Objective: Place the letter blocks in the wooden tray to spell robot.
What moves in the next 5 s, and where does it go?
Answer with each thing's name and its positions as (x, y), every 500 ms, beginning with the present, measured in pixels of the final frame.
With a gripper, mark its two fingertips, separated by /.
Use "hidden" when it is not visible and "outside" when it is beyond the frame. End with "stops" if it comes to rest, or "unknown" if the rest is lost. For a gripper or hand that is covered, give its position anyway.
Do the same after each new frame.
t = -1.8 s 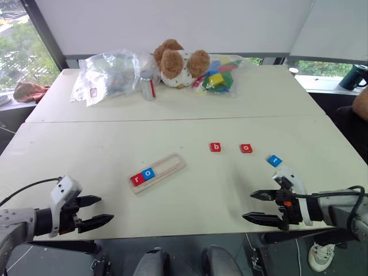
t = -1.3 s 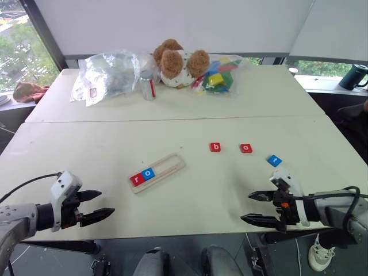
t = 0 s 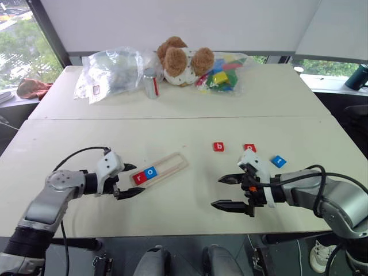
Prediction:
wooden tray: (157, 173) (159, 172) (164, 172) (197, 174) stops
red letter r block: (140, 178) (141, 178) (144, 176) (176, 171) stops
blue letter o block: (151, 172) (152, 172) (155, 172) (187, 171) stops
red letter b block: (219, 147) (219, 147) (219, 147) (219, 147) (215, 146) (214, 146) (213, 146) (233, 155) (253, 167) (252, 172) (253, 173)
blue letter t block: (279, 162) (279, 162) (279, 162) hidden hidden (272, 159) (272, 159) (272, 159) (272, 159) hidden (275, 160)
left gripper: (137, 167)/(145, 188) (141, 168)/(149, 188) (145, 167)/(153, 186) (181, 163)/(180, 184) (170, 155)/(170, 177) (148, 140)/(153, 163) (137, 130)/(147, 153) (150, 131)/(159, 154) (164, 135)/(171, 158) (165, 138)/(170, 162) (157, 142)/(162, 167)
right gripper: (218, 181)/(210, 204) (218, 179)/(210, 202) (221, 176)/(213, 198) (257, 159)/(239, 172) (242, 146)/(223, 156) (228, 143)/(207, 149) (220, 145)/(205, 148) (239, 155)/(228, 155) (259, 167)/(242, 165) (258, 160)/(236, 166) (257, 153)/(246, 172)

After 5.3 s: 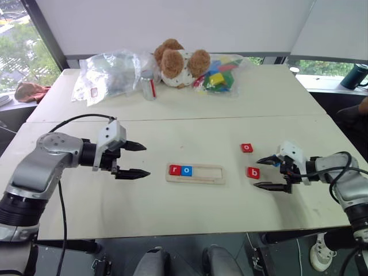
red letter b block: (253, 173) (234, 171) (210, 169) (199, 170) (198, 170) (198, 167) (197, 167) (196, 166) (196, 166) (194, 166) (192, 166)
left gripper: (147, 149)/(151, 173) (145, 153)/(149, 177) (142, 158)/(146, 182) (142, 160)/(147, 184) (143, 159)/(148, 183) (142, 160)/(147, 183) (142, 160)/(148, 183) (142, 159)/(148, 183) (141, 159)/(147, 182) (142, 159)/(149, 182) (148, 153)/(154, 177)
right gripper: (256, 162)/(253, 185) (236, 162)/(234, 180) (212, 163)/(211, 176) (201, 164)/(200, 176) (200, 164)/(198, 180) (199, 156)/(198, 180) (200, 149)/(200, 173) (200, 145)/(199, 169) (206, 139)/(203, 162) (203, 141)/(200, 163) (224, 142)/(212, 156)

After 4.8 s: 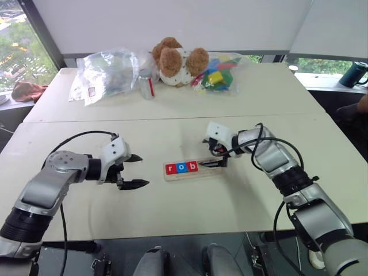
red letter o block: hidden (245, 148) (242, 147) (241, 148) (241, 160) (240, 171) (241, 175) (243, 175) (227, 155) (206, 161) (203, 164)
left gripper: (143, 159)/(150, 182) (154, 143)/(159, 168) (156, 146)/(162, 170) (158, 148)/(163, 171) (158, 147)/(163, 170) (158, 147)/(163, 170) (154, 153)/(158, 177) (149, 158)/(154, 182) (147, 159)/(152, 182) (148, 158)/(152, 181) (147, 162)/(153, 185)
right gripper: (202, 141)/(198, 163) (256, 142)/(233, 144) (250, 144)/(234, 145) (249, 145)/(236, 147) (255, 145)/(237, 147) (262, 145)/(239, 147) (254, 161)/(245, 180) (246, 168)/(244, 185) (230, 150)/(228, 163) (207, 155)/(208, 166) (203, 157)/(204, 170)

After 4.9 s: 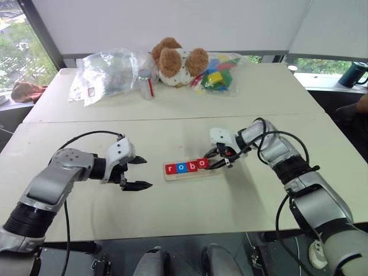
blue letter t block: hidden hidden hidden (275, 160) (272, 157) (270, 158) (272, 150) hidden (281, 152) stops
left gripper: (147, 162)/(153, 185) (148, 162)/(154, 185) (150, 161)/(156, 184) (153, 160)/(158, 183) (164, 155)/(169, 179) (165, 156)/(171, 180) (163, 159)/(168, 182) (163, 156)/(168, 180) (164, 156)/(170, 180) (164, 157)/(170, 180) (161, 157)/(167, 181)
right gripper: (204, 157)/(205, 169) (202, 159)/(203, 172) (214, 143)/(213, 160) (226, 126)/(223, 149) (272, 145)/(249, 145) (279, 161)/(257, 156) (269, 156)/(248, 154) (277, 165)/(261, 163) (287, 155)/(266, 159) (286, 146)/(266, 155) (282, 147)/(266, 154)

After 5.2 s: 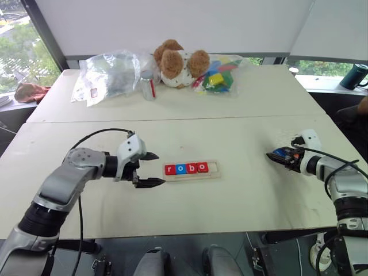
blue letter t block: (281, 153) (270, 148) (252, 167) (254, 168) (251, 167) (252, 166) (221, 150) (216, 164) (212, 164) stops
left gripper: (159, 158)/(166, 181) (159, 156)/(166, 179) (161, 152)/(167, 176) (156, 150)/(159, 174) (151, 159)/(153, 184) (146, 156)/(151, 180) (148, 150)/(150, 175) (148, 153)/(151, 178) (151, 155)/(155, 180) stops
right gripper: (279, 148)/(266, 154) (274, 145)/(262, 145) (257, 163)/(241, 160) (257, 128)/(239, 141) (262, 155)/(258, 177) (254, 161)/(251, 172) (223, 144)/(220, 156) (216, 159)/(216, 170) (212, 158)/(213, 171) (209, 157)/(212, 174) (212, 137)/(213, 159)

